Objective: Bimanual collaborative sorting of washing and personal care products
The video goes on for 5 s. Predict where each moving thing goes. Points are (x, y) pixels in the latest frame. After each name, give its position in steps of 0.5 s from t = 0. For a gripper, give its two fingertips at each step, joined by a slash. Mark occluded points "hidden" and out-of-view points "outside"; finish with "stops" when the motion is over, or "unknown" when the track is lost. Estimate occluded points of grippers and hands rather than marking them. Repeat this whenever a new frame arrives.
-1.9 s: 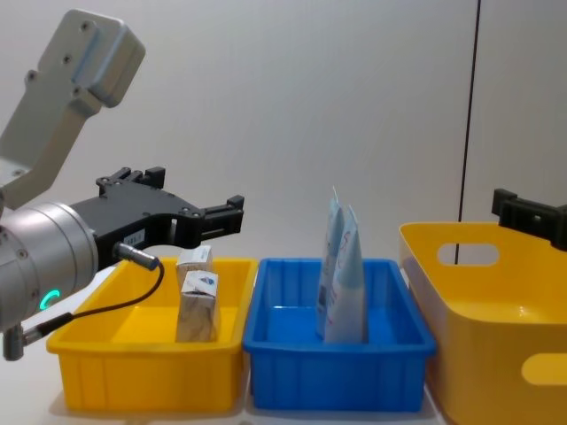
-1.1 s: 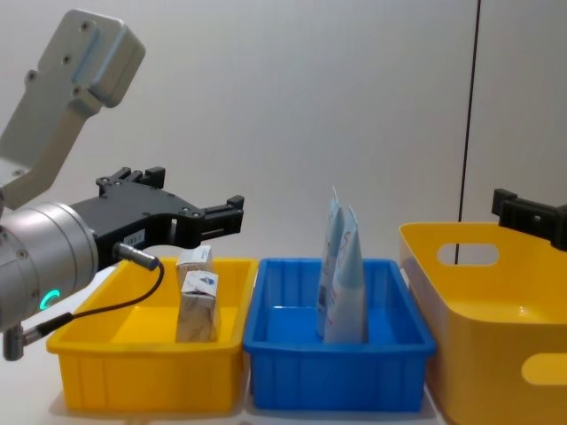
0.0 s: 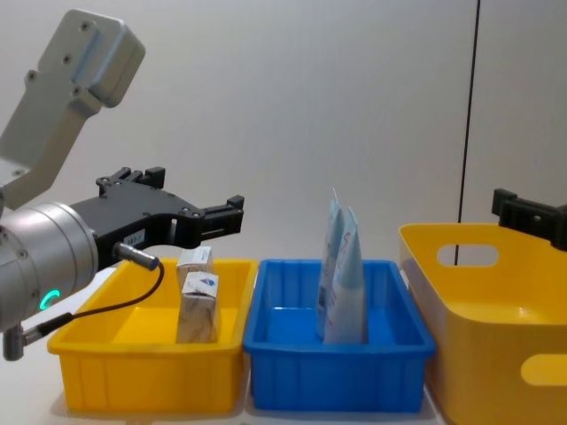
left gripper: (159, 174)/(238, 203) (159, 174)/(238, 203) (159, 174)/(238, 203) (164, 191)/(241, 219) (165, 224)/(239, 255) (163, 251)/(235, 284) (164, 262)/(233, 294) (165, 268)/(233, 300) (164, 270)/(231, 300) (167, 274)/(227, 300) (171, 280)/(221, 300)

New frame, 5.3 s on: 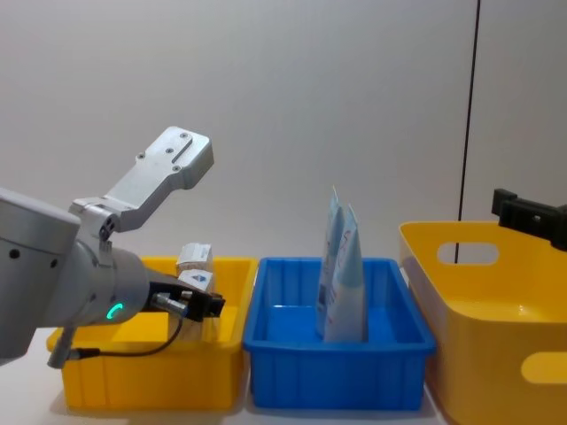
white leaf-patterned tissue pack: (191, 314) (190, 314) (171, 289) (149, 258) (174, 216) (198, 174) (249, 184) (300, 193) (351, 202) (363, 208) (367, 210)
left gripper: (174, 283)/(218, 299) (179, 286)/(214, 298) (162, 257)/(194, 268) (140, 220)/(169, 231) (160, 173)/(190, 189) (180, 127)/(211, 147) (226, 129)/(257, 153) (273, 132)/(303, 158) (319, 135)/(349, 164) (332, 139)/(363, 170) (336, 141)/(367, 172)

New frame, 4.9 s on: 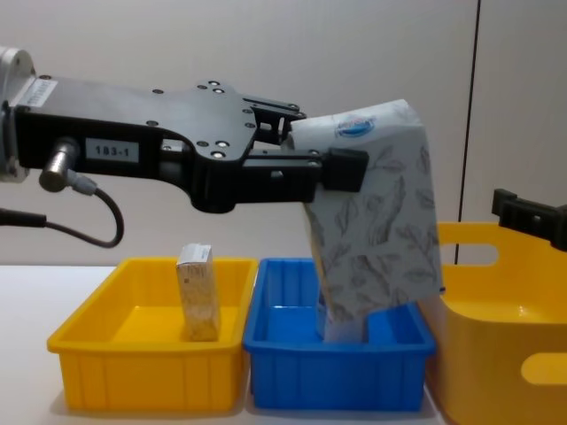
white leaf-patterned tissue pack: (367, 210) (369, 211) (369, 211) (369, 211) (369, 211) (369, 211) (369, 211) (369, 211) (369, 211) (369, 215) (369, 224)
left gripper: (336, 141)/(367, 172) (338, 142)/(369, 173) (338, 142)/(369, 173) (338, 142)/(369, 173) (338, 142)/(369, 173) (338, 142)/(369, 173) (338, 142)/(369, 173) (338, 142)/(369, 173) (338, 142)/(369, 173) (338, 142)/(369, 173) (348, 133)/(373, 179)
right gripper: (495, 202)/(565, 189) (485, 202)/(561, 188) (510, 221)/(559, 191) (535, 240)/(558, 194) (548, 253)/(548, 192) (514, 240)/(504, 171) (470, 243)/(458, 166) (414, 268)/(409, 180) (381, 281)/(381, 194) (368, 268)/(374, 210) (364, 268)/(371, 220)

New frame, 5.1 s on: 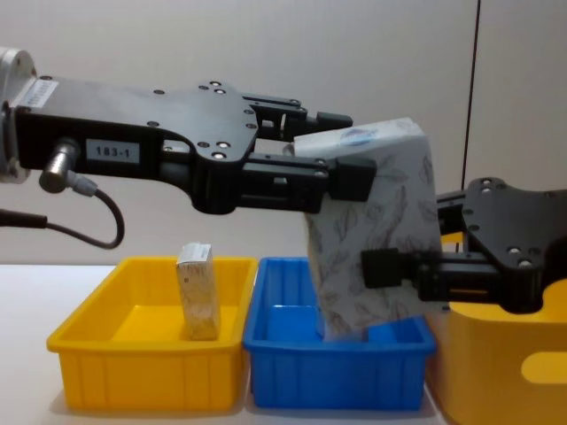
white leaf-patterned tissue pack: (369, 226) (373, 220) (409, 197) (455, 170) (509, 146) (549, 133) (565, 151) (560, 190) (524, 247) (480, 310) (474, 336)
left gripper: (351, 130)/(374, 181) (341, 117)/(375, 188) (310, 101)/(354, 165) (276, 89)/(331, 137) (253, 93)/(316, 128) (247, 112)/(313, 139) (245, 118)/(312, 143) stops
right gripper: (363, 269)/(370, 221) (365, 262)/(373, 218) (397, 236)/(409, 200) (438, 206)/(457, 179) (487, 175)/(514, 157) (525, 157)/(554, 147) (540, 170)/(565, 161) (529, 206)/(558, 200) (515, 219)/(561, 214) (501, 226)/(565, 221) (488, 227)/(565, 221)

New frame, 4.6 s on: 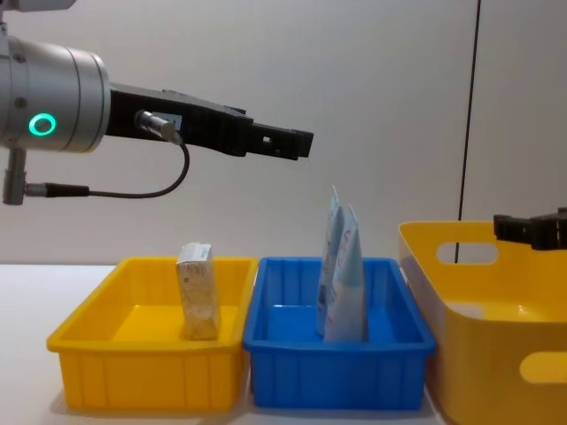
light blue and white tube: (346, 289) (346, 289) (346, 289) (346, 289) (346, 289) (346, 289) (346, 289) (346, 289) (343, 287) (346, 271) (381, 232)
right gripper: (496, 227)/(565, 221) (486, 228)/(565, 221) (429, 214)/(509, 208) (388, 229)/(466, 219) (348, 245)/(424, 229) (315, 258)/(388, 238) (314, 261)/(377, 243) (313, 265)/(367, 249) (323, 264)/(348, 256) (333, 245)/(345, 241) (370, 203)/(382, 199)

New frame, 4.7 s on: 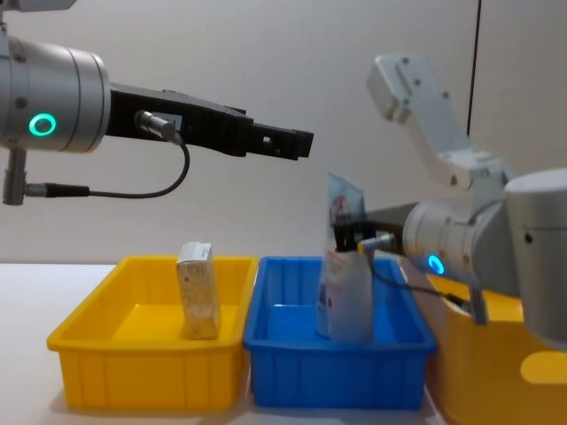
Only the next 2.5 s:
light blue and white tube: (349, 261) (402, 213) (455, 165) (506, 135) (558, 341) (562, 349)
right gripper: (337, 233)/(348, 229) (393, 182)/(405, 179) (449, 132)/(461, 129) (498, 97)/(511, 95) (496, 112)/(556, 99) (467, 117)/(544, 100)

